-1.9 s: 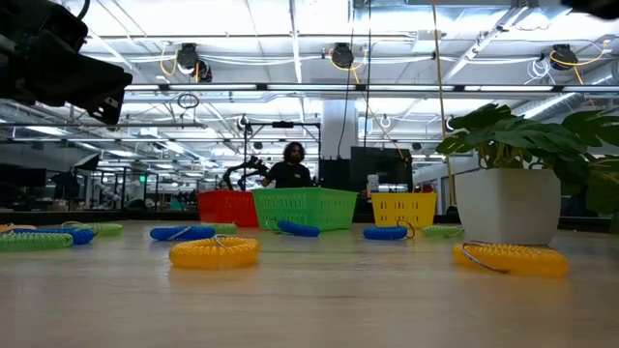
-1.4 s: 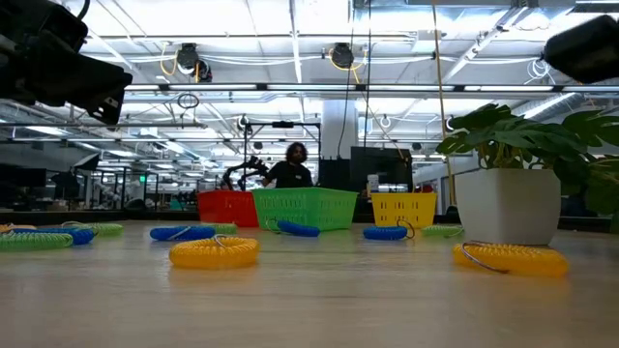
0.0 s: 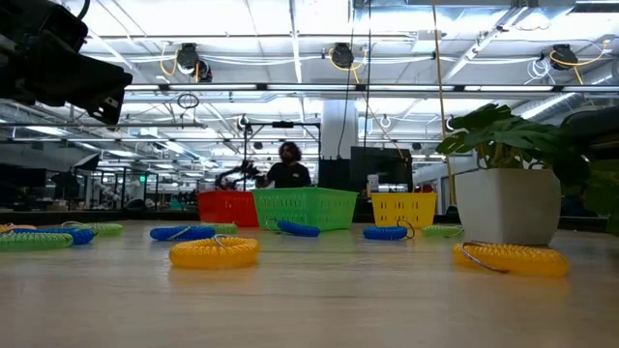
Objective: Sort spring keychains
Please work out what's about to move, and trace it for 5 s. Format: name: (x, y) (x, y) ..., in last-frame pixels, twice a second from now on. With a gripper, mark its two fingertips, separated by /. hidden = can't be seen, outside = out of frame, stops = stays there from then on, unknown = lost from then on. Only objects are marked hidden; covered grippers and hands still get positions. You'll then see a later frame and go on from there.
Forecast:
orange spring keychain: hidden hidden hidden hidden (463, 36) (447, 74) (415, 112) (396, 138) (395, 163) hidden hidden
robot's right gripper: outside outside outside outside outside (446, 73)/(446, 73) (416, 115)/(416, 115) (399, 138)/(399, 138) (397, 172)/(397, 172) (403, 208)/(403, 208) (403, 212)/(402, 210)

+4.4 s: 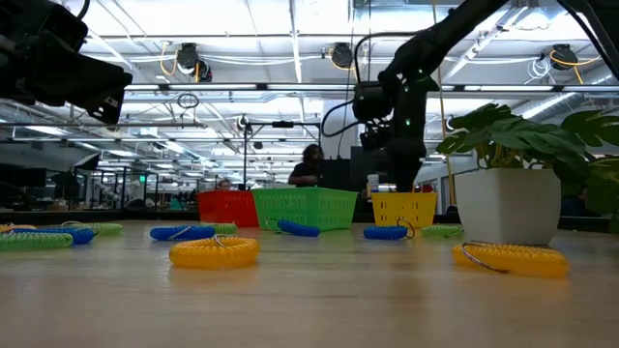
robot's right gripper: (403, 203)/(403, 203) (403, 211)/(402, 210) (417, 213)/(415, 210) (399, 163)/(398, 161) (376, 83)/(373, 83) (383, 25)/(377, 33) (419, 0)/(405, 18) (434, 12)/(412, 32) (438, 71)/(410, 86) (472, 144)/(435, 148) (470, 187)/(429, 185)

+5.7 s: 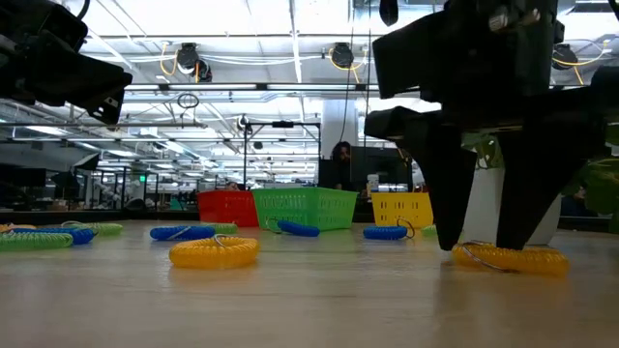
orange spring keychain: (510, 259) (486, 191) (461, 123) (434, 68) (402, 33) (375, 26) (382, 67) (391, 98) (400, 119) (405, 177) hidden
robot's right gripper: (496, 264)/(449, 251) (465, 263)/(460, 261) (447, 188)/(446, 188) (401, 42)/(401, 42) (399, 26)/(399, 26) (384, 41)/(384, 41) (388, 80)/(388, 80) (406, 104)/(406, 104) (410, 126)/(410, 126) (416, 180)/(416, 180) (414, 209)/(414, 209)

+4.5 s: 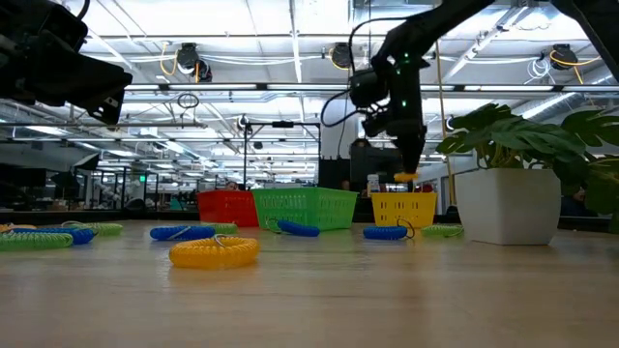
robot's left gripper: (131, 80)/(123, 74) (131, 80)/(123, 74) (131, 80)/(123, 74) (131, 80)/(123, 74) (131, 80)/(123, 74) (135, 82)/(128, 77) (135, 82)/(128, 77) (138, 70)/(130, 63) outside outside outside
robot's right gripper: (416, 180)/(416, 180) (414, 209)/(414, 209) (412, 209)/(412, 206) (408, 199)/(407, 194) (401, 173)/(401, 169) (367, 119)/(370, 119) (316, 32)/(325, 47) outside outside/(288, 4) outside outside

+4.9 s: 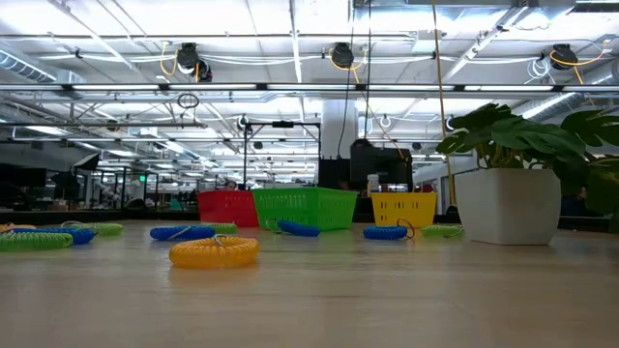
orange spring keychain: (12, 231) (12, 231) (12, 231) (12, 231) (12, 231) (12, 231) (12, 231) (12, 231) (21, 226) (104, 134) (174, 47)
robot's left gripper: outside (92, 45)/(63, 18) (63, 109)/(25, 96) (39, 182)/outside (32, 187)/outside (42, 211)/(13, 217) (40, 236)/(11, 244) (29, 243)/(24, 244) (45, 231)/(45, 231) (124, 145)/(124, 145) (209, 40)/(209, 40)

